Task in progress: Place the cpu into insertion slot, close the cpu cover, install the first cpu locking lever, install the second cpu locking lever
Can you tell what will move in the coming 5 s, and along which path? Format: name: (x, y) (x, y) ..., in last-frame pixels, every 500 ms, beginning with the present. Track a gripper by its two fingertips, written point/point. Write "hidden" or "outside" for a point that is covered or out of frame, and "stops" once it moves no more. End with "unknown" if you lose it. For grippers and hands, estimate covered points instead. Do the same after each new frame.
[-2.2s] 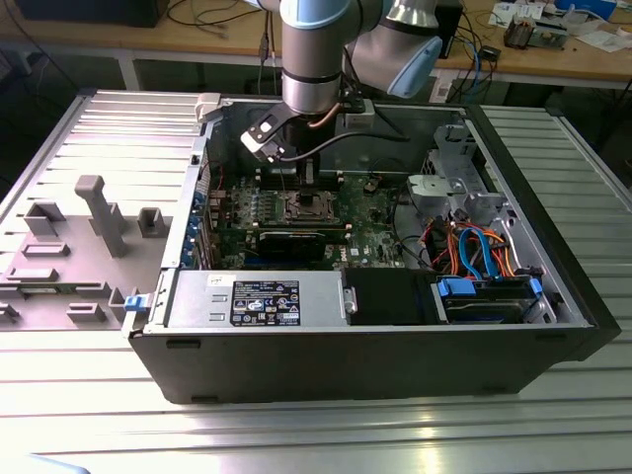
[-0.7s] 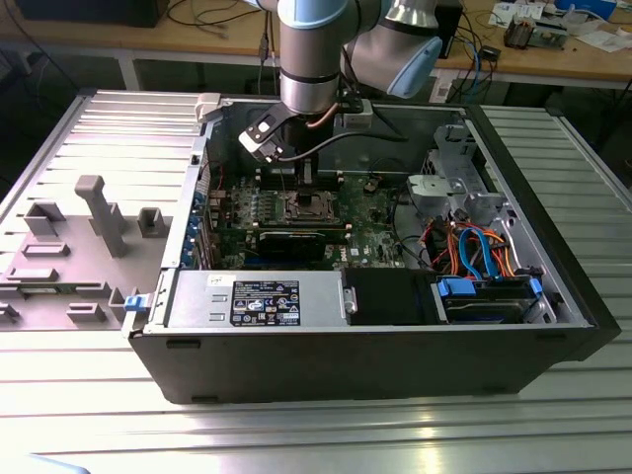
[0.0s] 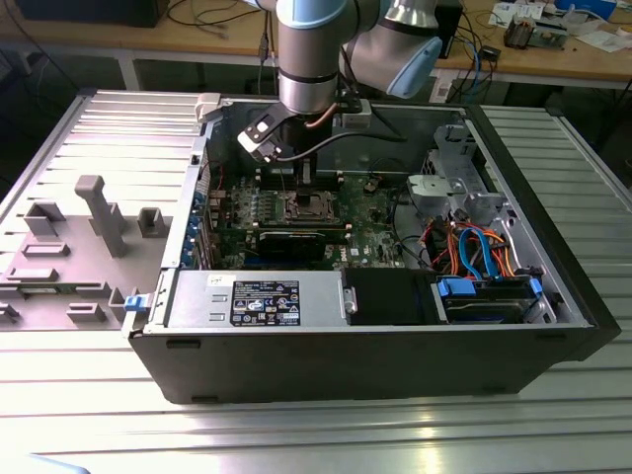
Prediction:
gripper: (303, 202)/(303, 202) (302, 202)/(302, 202) (302, 202)/(302, 202) (302, 201)/(302, 201) (301, 199)/(301, 199) (301, 197)/(301, 197) (301, 194)/(301, 194) (301, 192)/(301, 192) (302, 190)/(302, 190) stops

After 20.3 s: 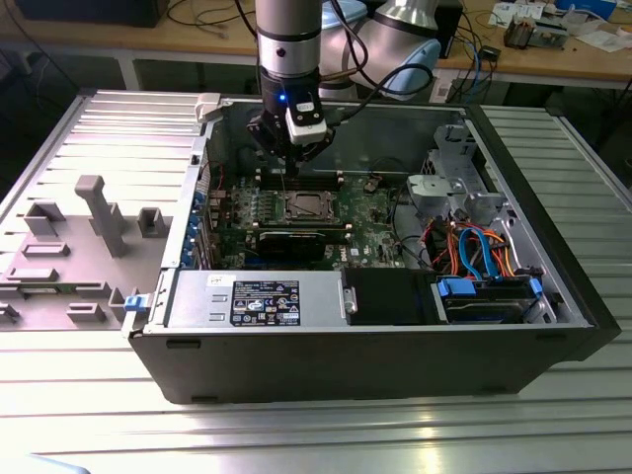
gripper: (292, 176)/(292, 176) (292, 176)/(292, 176) (292, 176)/(292, 176) (292, 176)/(292, 176) (292, 176)/(292, 176) (291, 175)/(290, 175) (287, 175)/(287, 175) (287, 175)/(287, 175) (282, 175)/(282, 175) (273, 175)/(272, 175) (271, 172)/(271, 172)

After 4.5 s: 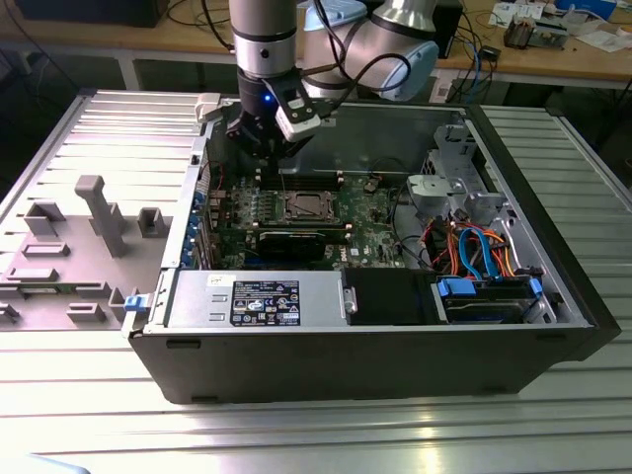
thin metal CPU locking lever: (282, 179) (282, 179) (283, 179) (284, 179) (289, 179) (293, 180) (298, 181) (302, 182) stops
gripper: (273, 175)/(272, 175) (271, 172)/(271, 172) (272, 169)/(272, 169) (278, 168)/(278, 168) (283, 169)/(283, 169) (284, 169)/(283, 169) (284, 169)/(283, 169) (284, 169)/(283, 169) (286, 170)/(285, 170) stops

